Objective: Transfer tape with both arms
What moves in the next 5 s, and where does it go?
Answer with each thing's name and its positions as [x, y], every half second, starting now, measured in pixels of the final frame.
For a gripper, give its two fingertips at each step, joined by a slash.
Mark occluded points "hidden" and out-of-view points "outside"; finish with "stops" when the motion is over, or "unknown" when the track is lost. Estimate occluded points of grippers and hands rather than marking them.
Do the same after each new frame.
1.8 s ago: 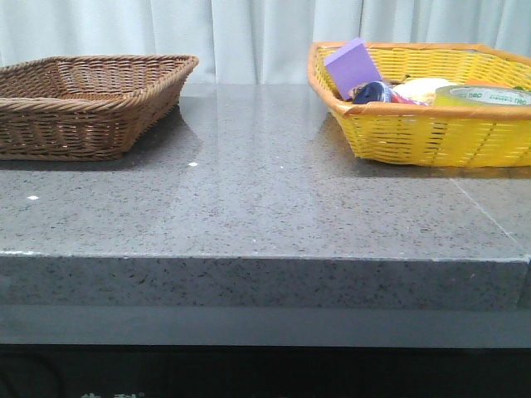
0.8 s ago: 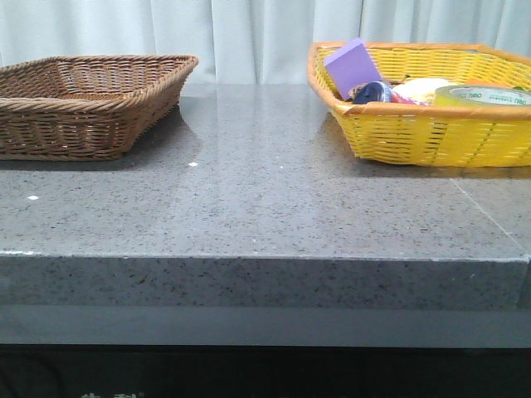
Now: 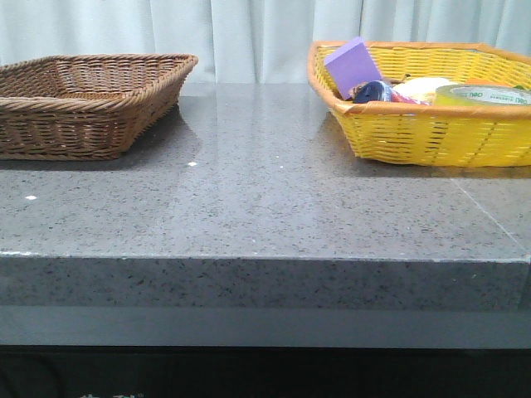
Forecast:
yellow tape roll: [487, 111] [487, 111] [487, 111] [487, 111] [487, 111] [488, 111] [489, 110] [498, 42] [355, 12] [250, 89] [215, 176]
robot's right gripper: outside outside outside outside [434, 41]/[489, 62] [420, 88]/[468, 106] [437, 89]/[457, 96] [466, 10]/[486, 17] outside [154, 71]/[182, 73] [153, 144]/[184, 141]

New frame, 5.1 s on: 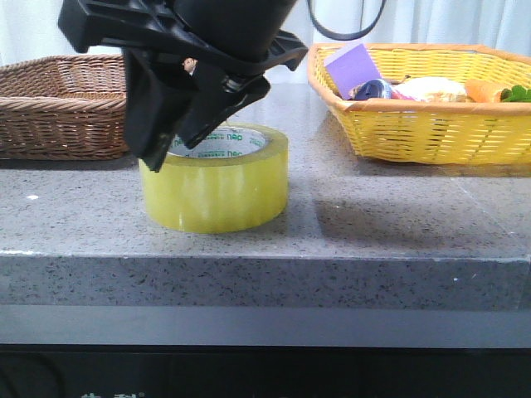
yellow tape roll: [213, 177] [213, 177] [213, 177] [213, 177] [213, 177] [213, 177] [215, 178] [216, 179] [232, 149] [162, 32] [98, 46]
robot's left gripper: outside outside outside outside outside outside [91, 123]/[162, 115] [136, 164]/[191, 160] [159, 152]/[178, 151] outside [6, 37]/[22, 37]
robot's right gripper: [147, 141]/[187, 139] outside outside outside outside outside stops

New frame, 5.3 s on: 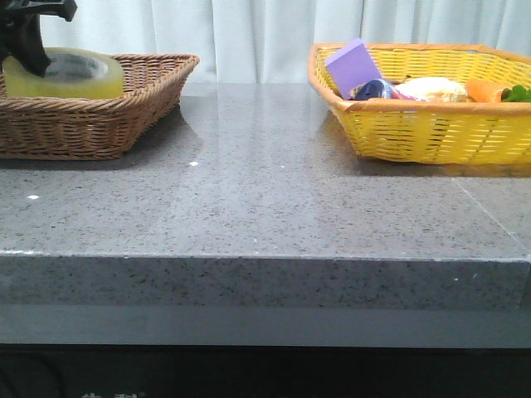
yellow tape roll: [64, 80] [60, 99] stops
robot's left gripper: [13, 66]/[32, 67] outside outside stops

